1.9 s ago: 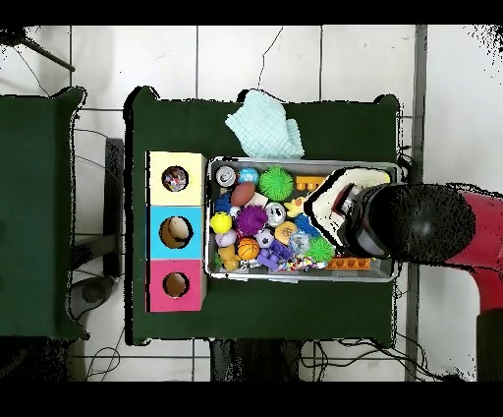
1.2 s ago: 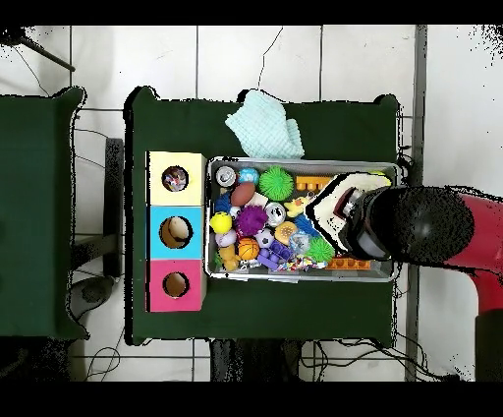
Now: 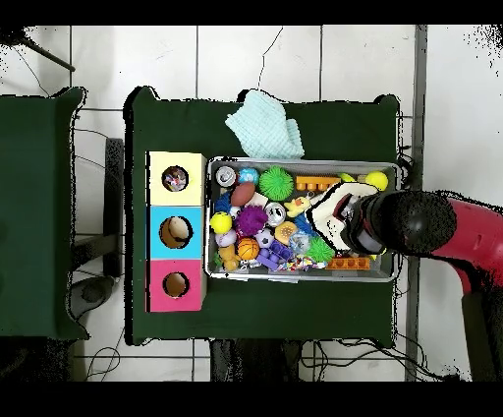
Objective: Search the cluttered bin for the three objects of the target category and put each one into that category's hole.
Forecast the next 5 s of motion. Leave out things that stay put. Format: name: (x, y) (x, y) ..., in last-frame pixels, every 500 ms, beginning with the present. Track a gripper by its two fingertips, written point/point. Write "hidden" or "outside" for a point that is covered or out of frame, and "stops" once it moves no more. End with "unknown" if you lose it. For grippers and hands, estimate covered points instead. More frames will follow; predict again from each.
cream knitted cloth: (343, 216) (342, 217) (346, 213) (353, 208) (365, 198) (377, 184) (385, 173) (387, 167) (387, 167) (380, 174) (370, 183)
gripper: (341, 216)/(341, 216) (338, 217)/(339, 217) (344, 212)/(344, 213) (353, 207)/(353, 208) (364, 198)/(365, 198) (376, 182)/(376, 183) (382, 171)/(382, 171) (383, 167)/(383, 167) (382, 167)/(383, 167) (378, 176)/(378, 176) (368, 186)/(368, 186)

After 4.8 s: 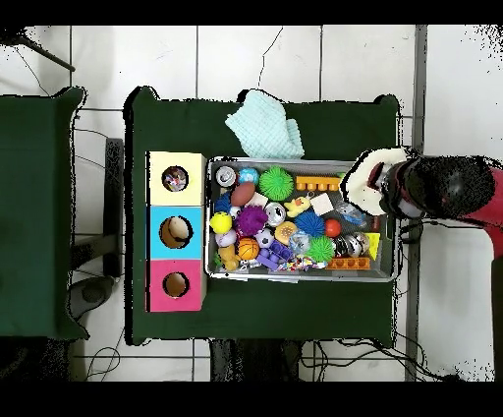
cream knitted cloth: (375, 181) (357, 186) (341, 188) stops
gripper: (371, 183)/(372, 183) (360, 189)/(365, 191) (350, 195)/(366, 201) (345, 205)/(360, 211) (343, 212)/(358, 219) (333, 226)/(348, 232) (314, 231)/(329, 236) (292, 232)/(307, 237) (290, 230)/(305, 235) (304, 230)/(318, 236) (317, 232)/(330, 239)

